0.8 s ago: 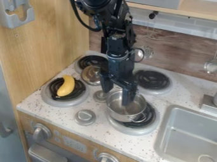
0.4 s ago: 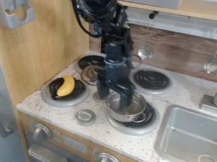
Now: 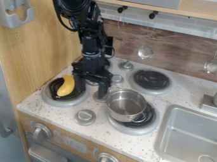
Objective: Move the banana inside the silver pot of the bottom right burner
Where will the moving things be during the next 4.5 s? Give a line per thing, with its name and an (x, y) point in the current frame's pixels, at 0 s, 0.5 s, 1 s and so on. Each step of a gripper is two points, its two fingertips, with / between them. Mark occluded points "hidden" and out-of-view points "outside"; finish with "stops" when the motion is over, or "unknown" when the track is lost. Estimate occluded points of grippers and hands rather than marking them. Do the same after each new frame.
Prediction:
yellow banana: (67, 86) (67, 86) (67, 86) (67, 86) (68, 86) (69, 86) (81, 85) (115, 78) (126, 84) (130, 92)
black robot gripper: (81, 91)/(101, 98) (73, 90)/(94, 97) (66, 90)/(87, 95) (58, 89)/(79, 93) (61, 87)/(78, 92) (63, 87)/(78, 92) (75, 86)/(90, 93) (111, 79)/(124, 87) (122, 85)/(135, 94) (126, 92)/(139, 101)

